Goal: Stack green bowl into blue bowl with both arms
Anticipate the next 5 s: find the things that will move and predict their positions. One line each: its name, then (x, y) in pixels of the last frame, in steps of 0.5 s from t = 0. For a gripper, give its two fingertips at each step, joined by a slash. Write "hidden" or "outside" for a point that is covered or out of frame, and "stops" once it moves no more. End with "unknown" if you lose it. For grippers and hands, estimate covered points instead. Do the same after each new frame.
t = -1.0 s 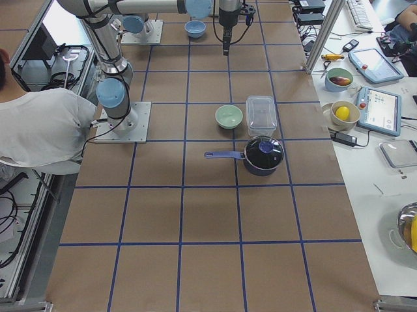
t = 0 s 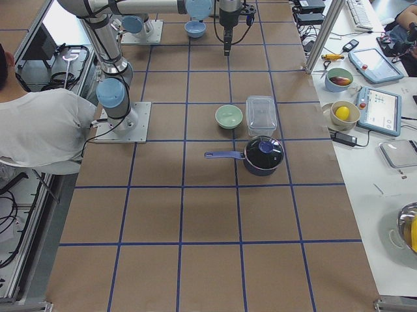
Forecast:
blue bowl: (195, 29) (195, 29) (195, 29) (204, 32) (218, 36) (230, 43) (236, 54) (240, 63) stops
left gripper: (197, 18)/(197, 14) (196, 35)/(196, 32) (195, 37)/(195, 34) (204, 40)/(204, 37) (219, 43)/(219, 41) (231, 49)/(231, 47) (237, 61)/(237, 58) (242, 69)/(242, 66) outside outside outside
right gripper: (227, 56)/(227, 51) (226, 56)/(226, 51) (226, 56)/(226, 52) (226, 57)/(226, 52) (226, 57)/(226, 52) (226, 57)/(226, 52) (226, 57)/(226, 52) (225, 63)/(226, 58) (223, 83)/(224, 77) (220, 103)/(222, 97) (224, 120)/(226, 113)

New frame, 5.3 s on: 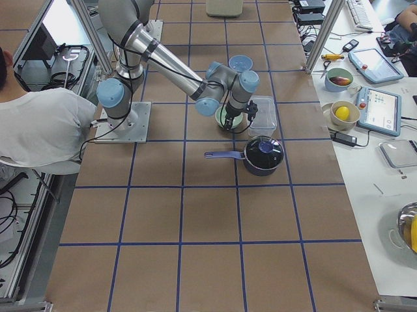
green bowl: (229, 116) (229, 114) (232, 98) (234, 82) (239, 64) (242, 56) (241, 60) (241, 64) stops
right gripper: (227, 129)/(229, 122) (227, 127)/(228, 123) (229, 111)/(230, 108) (230, 95)/(232, 92) (235, 74)/(236, 71) (238, 65)/(240, 63) (239, 68)/(241, 65) (240, 69)/(242, 65) (238, 62)/(239, 57) (230, 56)/(230, 51) (222, 50)/(221, 45)

